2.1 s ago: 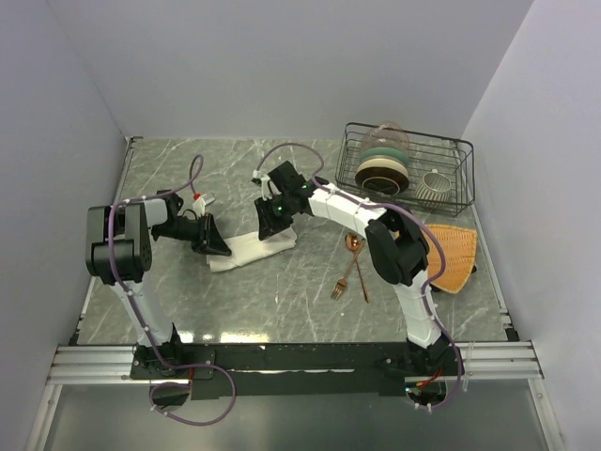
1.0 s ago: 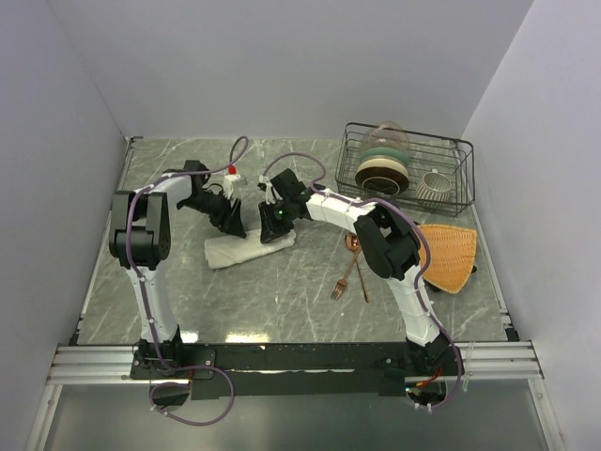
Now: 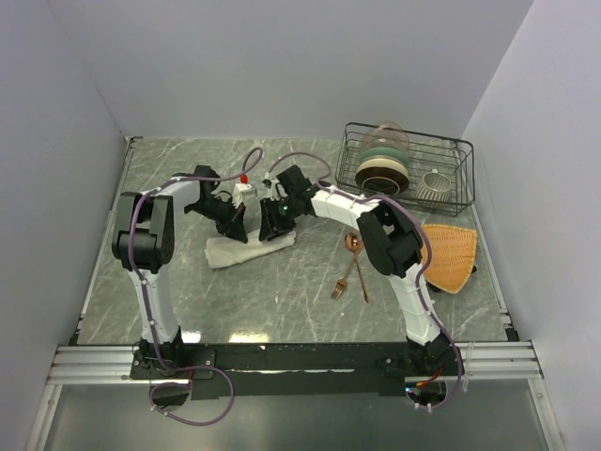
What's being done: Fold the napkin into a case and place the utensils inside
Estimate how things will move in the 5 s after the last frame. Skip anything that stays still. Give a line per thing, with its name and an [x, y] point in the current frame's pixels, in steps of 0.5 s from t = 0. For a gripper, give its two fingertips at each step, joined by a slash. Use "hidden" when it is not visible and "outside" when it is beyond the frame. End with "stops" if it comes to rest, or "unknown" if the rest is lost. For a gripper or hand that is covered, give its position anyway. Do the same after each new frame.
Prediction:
robot's right gripper: [261, 239]/[268, 238] [274, 197]/[288, 193] [265, 213]/[277, 202] [261, 230]/[270, 221] [260, 233]/[269, 225] [262, 236]/[271, 229] [260, 239]/[268, 232] [257, 243]/[266, 235] [257, 240]/[266, 232] [253, 247]/[264, 238] [259, 244]/[259, 243]

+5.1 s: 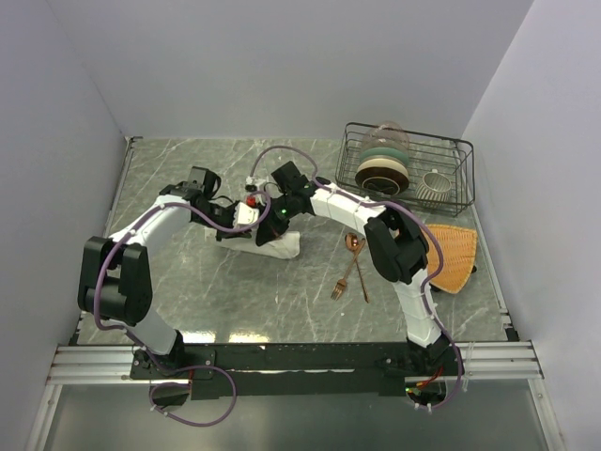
white cloth napkin: [253, 241] [263, 230] [260, 245] [256, 254] [256, 254] [257, 254] [258, 257] [254, 250] [255, 249] [252, 254] [248, 255]
robot's left gripper: [252, 235]/[251, 236] [219, 207]/[223, 222] [177, 209]/[188, 217] [177, 212]/[188, 219] [186, 219]/[194, 225] [219, 234]/[225, 236] [225, 254]/[229, 254] [227, 233]/[234, 233] [213, 231]/[219, 231] [220, 236]/[228, 237] [215, 209]/[225, 211]
robot's right gripper: [259, 243]/[259, 243] [268, 224]/[268, 224] [265, 249]/[265, 248] [261, 264]/[264, 249] [257, 281]/[262, 252] [280, 238]/[286, 231] [285, 275]/[290, 271] [264, 283]/[274, 274] [275, 253]/[287, 245] [263, 286]/[275, 276] [265, 263]/[284, 249]

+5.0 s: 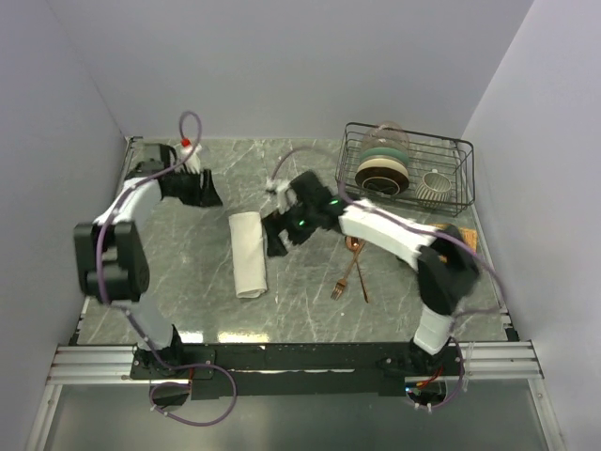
copper fork: [348, 271] [348, 271] [346, 267] [336, 254] [326, 241] [300, 213] [262, 175] [252, 165] [250, 165] [238, 183] [234, 211]
robot's left gripper: [212, 201]/[223, 204] [201, 154]/[217, 169] [210, 189]/[222, 200] [209, 196]/[221, 207] [207, 196]/[220, 206] [190, 157]/[207, 164] [225, 150]/[230, 154] [247, 153]/[248, 156] [250, 155]/[250, 155] [235, 165]/[235, 165] [232, 201]/[232, 201]
robot's right gripper: [268, 255]/[287, 240] [344, 266]/[345, 233] [356, 276]/[343, 259] [353, 271]/[348, 266] [347, 264]/[347, 264] [289, 185]/[289, 185] [255, 161]/[255, 161] [248, 168]/[248, 168] [246, 172]/[246, 171] [280, 195]/[290, 192] [303, 214]/[316, 209]

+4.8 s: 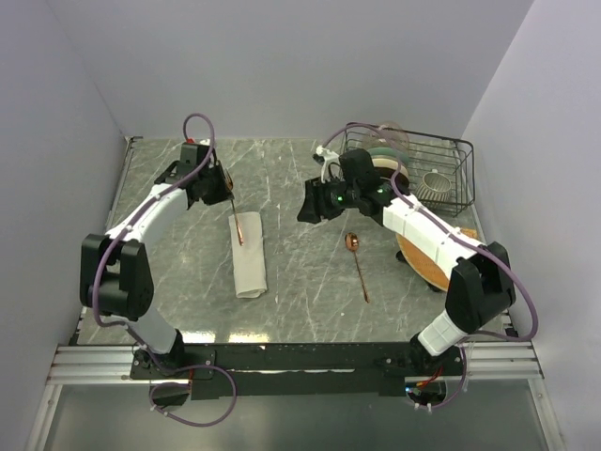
copper fork: [234, 207] [233, 221] [237, 227] [239, 236] [239, 244] [240, 250] stops
copper spoon: [357, 264] [357, 264] [357, 264] [357, 264] [357, 264] [357, 264] [344, 247] [327, 224] [310, 202] [300, 207] [290, 215]
robot's left gripper: [233, 197]/[233, 197] [233, 210]/[233, 210] [238, 222]/[238, 222] [241, 234]/[241, 234] [239, 243]/[241, 242] [218, 202]/[228, 198] [208, 185]/[218, 181] [208, 185]/[218, 181] [250, 187]/[262, 186] [272, 184]/[282, 186] [280, 189]/[280, 189]
robot's right gripper: [298, 217]/[311, 212] [308, 213]/[320, 208] [310, 215]/[322, 209] [310, 216]/[322, 210] [310, 216]/[323, 210] [334, 238]/[347, 233] [349, 260]/[361, 258] [355, 262]/[355, 262] [313, 203]/[313, 203] [294, 209]/[294, 209] [288, 214]/[289, 214]

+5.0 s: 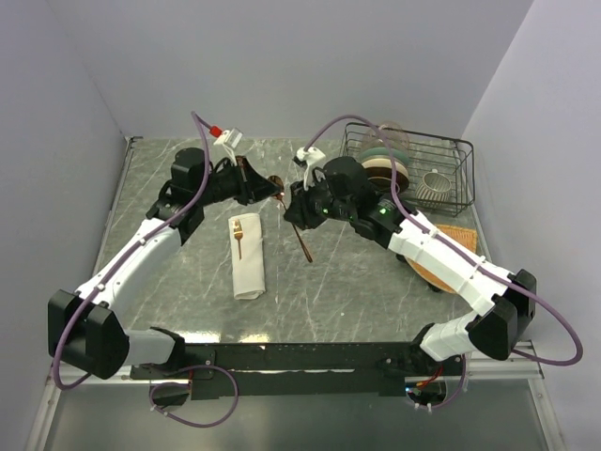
copper spoon: [289, 215] [278, 209] [269, 205] [275, 178] [272, 176] [271, 181] [272, 186] [264, 188] [250, 196] [245, 210] [245, 221]
robot's left gripper: [280, 188]/[280, 188] [263, 174]/[263, 174] [262, 172]/[262, 172] [237, 147]/[245, 146] [257, 169]/[265, 168] [266, 174]/[269, 174] [269, 175]/[272, 175] [261, 175]/[261, 175] [250, 188]/[250, 188] [246, 203]/[246, 203] [246, 213]/[246, 213]
robot's right gripper: [283, 216]/[290, 212] [276, 233]/[285, 221] [272, 227]/[273, 226] [277, 200]/[277, 200] [275, 196]/[275, 196] [275, 202]/[275, 202] [277, 206]/[277, 206] [273, 212]/[295, 195] [302, 204]/[328, 192] stops

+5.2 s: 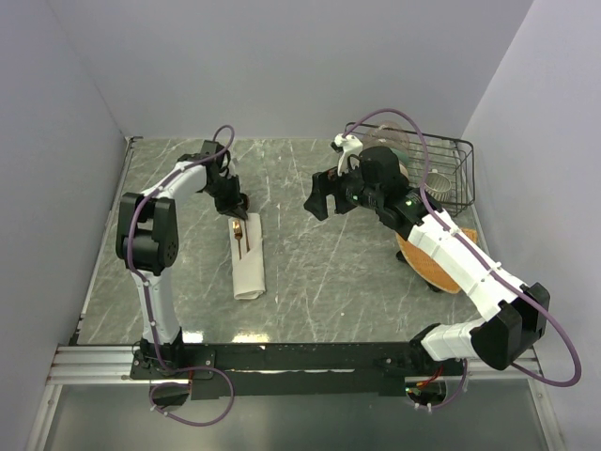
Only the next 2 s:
copper spoon: [245, 225] [250, 240] [251, 248] [253, 253] [254, 255]
robot's left gripper: [247, 218]/[247, 218] [251, 233]/[251, 233] [252, 241]/[252, 241] [253, 245]/[254, 245] [248, 231]/[256, 229]

